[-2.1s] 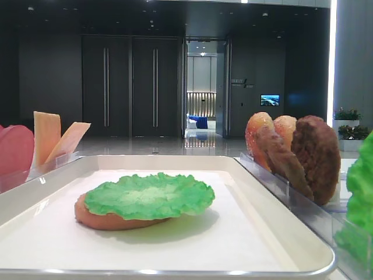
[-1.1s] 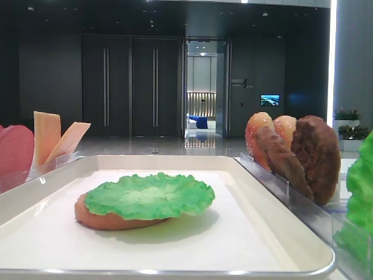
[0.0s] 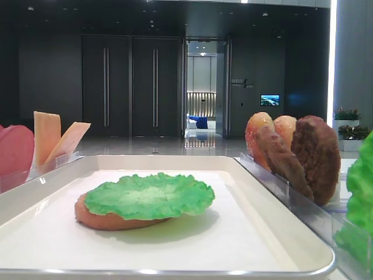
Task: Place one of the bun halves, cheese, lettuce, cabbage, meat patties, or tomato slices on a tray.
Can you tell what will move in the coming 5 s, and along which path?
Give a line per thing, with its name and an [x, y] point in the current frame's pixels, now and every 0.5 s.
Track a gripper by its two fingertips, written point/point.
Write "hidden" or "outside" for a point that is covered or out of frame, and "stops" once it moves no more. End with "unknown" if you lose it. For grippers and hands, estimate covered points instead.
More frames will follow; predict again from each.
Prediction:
red tomato slice: [13, 159] [13, 159] [13, 159] [13, 159] [13, 159] [13, 159] [13, 159] [13, 159] [13, 159] [12, 158] [37, 132]
robot's left gripper: outside outside outside outside outside outside outside/[20, 102] outside/[39, 123] outside/[44, 135] outside/[34, 158] [37, 128]/[43, 128]

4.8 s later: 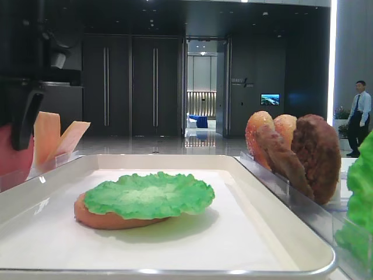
red tomato slice: [12, 157] [92, 85] [172, 60] [195, 110] [179, 113] [165, 124] [155, 139] [151, 144] [152, 150] [150, 157] [143, 158]
robot's left gripper: [13, 155]/[19, 156] [84, 87]/[89, 85] [176, 59]/[180, 56] [190, 114]/[195, 111] [184, 105]/[189, 102] [169, 120]/[174, 116] [157, 135]/[162, 131] [154, 137]/[159, 134] [153, 147]/[158, 145] [151, 153]/[156, 150] [138, 159]/[154, 151]

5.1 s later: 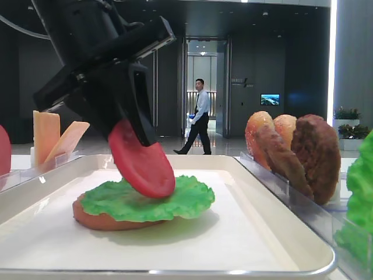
red tomato slice: [142, 159] [126, 173] [119, 190] stops
robot's left gripper: [135, 161]/[155, 151] [93, 173]/[131, 160] [54, 129]/[93, 116] [54, 53]/[91, 43] outside/[33, 23] outside outside stops

